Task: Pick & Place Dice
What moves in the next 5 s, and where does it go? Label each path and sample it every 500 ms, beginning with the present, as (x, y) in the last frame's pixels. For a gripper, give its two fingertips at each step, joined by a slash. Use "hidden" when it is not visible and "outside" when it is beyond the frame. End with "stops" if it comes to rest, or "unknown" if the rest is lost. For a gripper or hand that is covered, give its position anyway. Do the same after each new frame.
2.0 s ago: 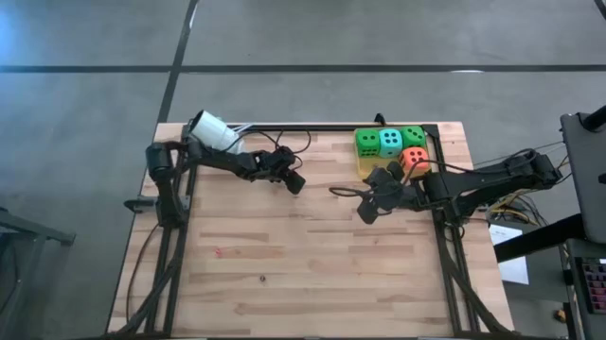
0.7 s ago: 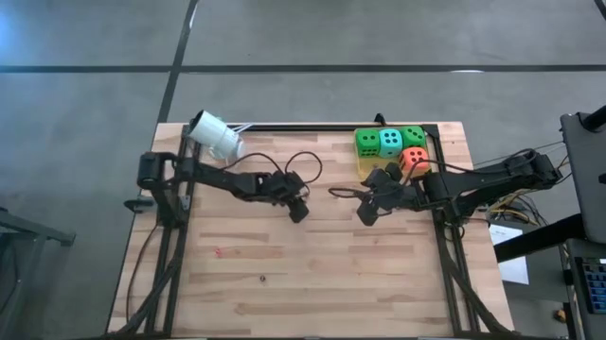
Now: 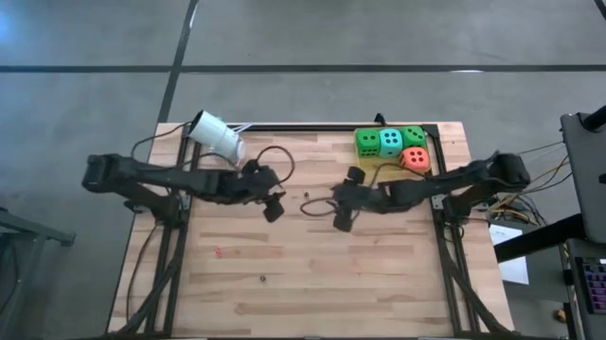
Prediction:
robot's right gripper: (327, 201)/(330, 190) (305, 195)/(311, 188) (300, 195)/(307, 188) (299, 193)/(307, 186) (303, 193)/(311, 188) (304, 195)/(309, 192) (306, 193)/(308, 192) (323, 183)/(325, 181) (355, 171)/(358, 170) (378, 160)/(380, 159) (379, 159)/(383, 158)

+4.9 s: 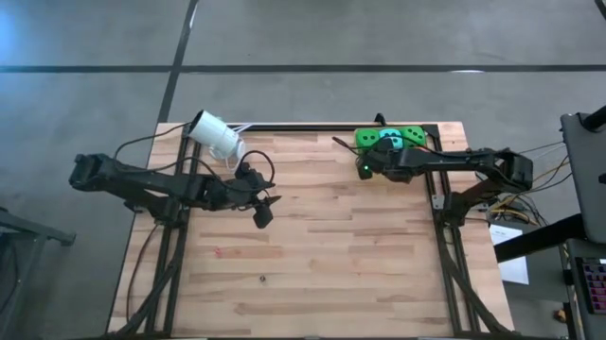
robot's left gripper: (275, 185)/(281, 197) (275, 185)/(281, 197) (264, 209)/(266, 222) (257, 243)/(255, 256) (252, 254)/(249, 266) (257, 267)/(253, 279) (266, 276)/(260, 288) (266, 277)/(260, 288) (263, 279)/(261, 283) (275, 273)/(274, 276) (302, 238)/(302, 241)
robot's right gripper: (380, 159)/(383, 158) (376, 160)/(386, 157) (372, 161)/(383, 157) (360, 183)/(369, 175) (357, 197)/(364, 188) (354, 195)/(361, 187) stops

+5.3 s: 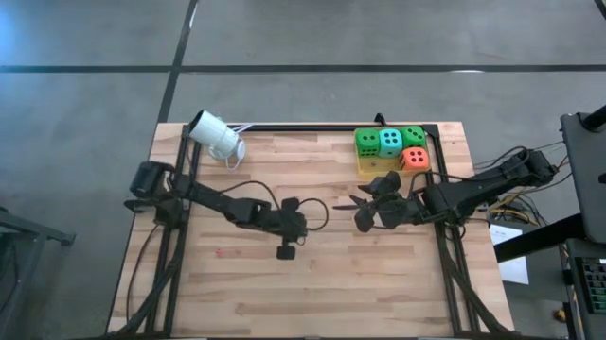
robot's left gripper: (306, 232)/(305, 235) (315, 232)/(315, 236) (316, 231)/(315, 239) (315, 228)/(315, 242) (315, 227)/(314, 241) (300, 216)/(299, 231) (283, 212)/(282, 229) stops
robot's right gripper: (351, 196)/(358, 187) (351, 196)/(358, 187) (351, 195)/(358, 187) (350, 195)/(357, 187) (353, 208)/(359, 199) (340, 227)/(344, 216) (316, 246)/(318, 235) (303, 251)/(304, 240) (302, 254)/(302, 243) stops

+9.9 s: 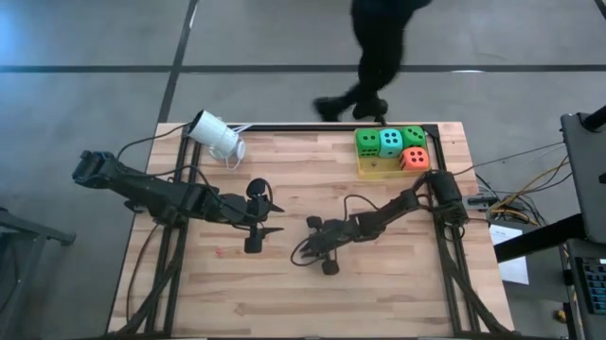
small black die: (302, 252) (314, 242) (337, 212) (351, 185) hidden hidden hidden hidden hidden (367, 168) (367, 168)
robot's left gripper: (284, 212)/(283, 228) (285, 212)/(284, 228) (285, 211)/(284, 228) (285, 211)/(284, 228) (285, 211)/(284, 228) (285, 211)/(284, 228) (285, 211)/(284, 228) (285, 211)/(284, 228) (282, 212)/(282, 229) (263, 215)/(264, 230) (246, 233)/(248, 247)
robot's right gripper: (300, 256)/(299, 254) (312, 245)/(311, 242) (334, 214)/(334, 212) (349, 187)/(350, 185) (360, 167)/(362, 166) (368, 159)/(371, 158) (370, 160)/(373, 158) (368, 161)/(375, 157) (367, 160)/(375, 156) (359, 170)/(366, 163) (358, 183)/(362, 174)

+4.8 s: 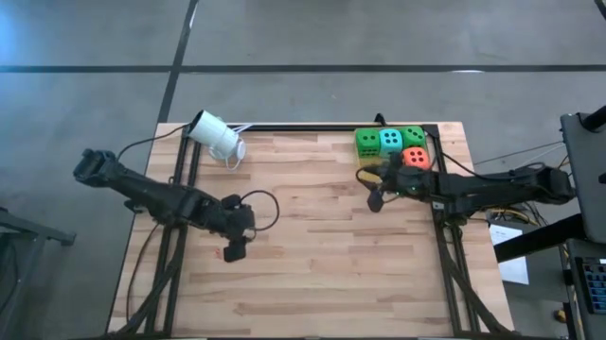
robot's left gripper: (250, 225)/(251, 240) (236, 244)/(237, 258) (214, 243)/(217, 256) (216, 244)/(218, 257) (217, 244)/(220, 257) (218, 246)/(219, 252) (220, 248)/(220, 251) (250, 241)/(251, 243) (280, 219)/(281, 222) (302, 217)/(303, 220) (303, 212)/(305, 218)
robot's right gripper: (357, 179)/(362, 170) (359, 187)/(362, 177) (357, 200)/(358, 190) stops

